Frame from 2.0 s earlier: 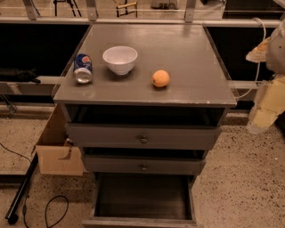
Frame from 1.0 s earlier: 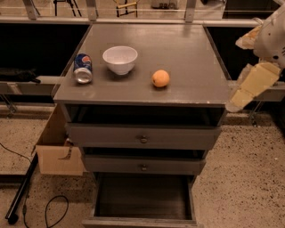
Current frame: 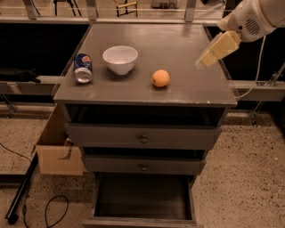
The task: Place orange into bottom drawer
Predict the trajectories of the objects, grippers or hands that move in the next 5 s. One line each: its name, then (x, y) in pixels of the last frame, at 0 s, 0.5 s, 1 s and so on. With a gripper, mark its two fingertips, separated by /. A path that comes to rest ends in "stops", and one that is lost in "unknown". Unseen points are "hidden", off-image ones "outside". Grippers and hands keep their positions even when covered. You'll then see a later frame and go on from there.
robot gripper: (198, 66)/(218, 24) (185, 66)/(205, 25) (179, 67)/(198, 30) (177, 70)/(193, 37) (174, 72)/(188, 44) (166, 77)/(177, 48) (158, 81)/(165, 53) (158, 90)/(164, 62) (157, 89)/(162, 64) (156, 84)/(158, 71) (156, 84)/(158, 72)

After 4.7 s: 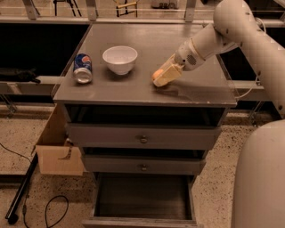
orange: (161, 77) (161, 77) (162, 78) (168, 79) (183, 81) (194, 88) (192, 91) (184, 106) (178, 119) (177, 124) (179, 133)
robot gripper: (156, 84)/(158, 72) (156, 84)/(158, 72) (157, 85)/(160, 72) (163, 85)/(166, 73) (178, 87)/(181, 74) (188, 95)/(192, 81) (186, 98)/(190, 84) (177, 113)/(181, 98) (171, 126)/(176, 111) (169, 131)/(175, 116) (171, 139)/(175, 125)

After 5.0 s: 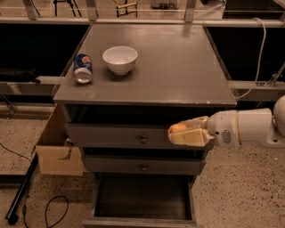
orange: (179, 133) (173, 151) (169, 160) (167, 163) (163, 163) (161, 166) (157, 175) (156, 182) (156, 183) (152, 185) (147, 189)
robot gripper: (171, 139)/(175, 125) (165, 157)/(170, 143) (162, 165)/(167, 152) (159, 167)/(164, 155) (156, 168)/(161, 156) (153, 171)/(158, 159) (150, 179)/(156, 168) (150, 186)/(155, 175) (149, 188)/(155, 177) (146, 189)/(151, 179) (141, 193)/(147, 183)

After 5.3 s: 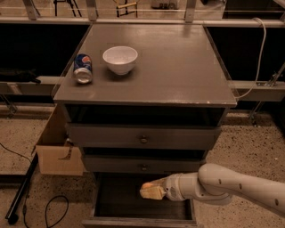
orange: (148, 190) (149, 190) (149, 192) (152, 196) (156, 198) (157, 199) (156, 198) (156, 196) (156, 195) (155, 193) (154, 192)
robot gripper: (141, 194)/(147, 184) (143, 194)/(148, 184) (143, 195)/(149, 186) (146, 200)/(151, 191) (150, 201)/(155, 193) (151, 200)/(156, 193) (150, 199)/(155, 193) (151, 197)/(156, 191) (151, 196)/(156, 190) (150, 196)/(155, 188) (149, 195)/(154, 187)

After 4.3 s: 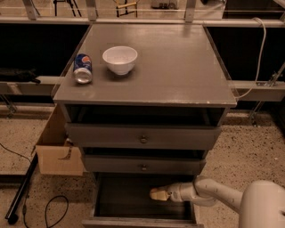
orange: (155, 194) (154, 193) (153, 192) (152, 191) (152, 190) (152, 190) (152, 190) (152, 192) (153, 195) (154, 198) (152, 199)
robot gripper: (151, 196)/(155, 189) (149, 195)/(154, 188) (148, 194)/(153, 186) (147, 194)/(153, 186) (147, 193)/(153, 185) (147, 193)/(153, 185) (147, 192)/(152, 184) (147, 195)/(152, 187) (148, 198)/(154, 190) (149, 201)/(155, 193) (147, 202)/(153, 194)

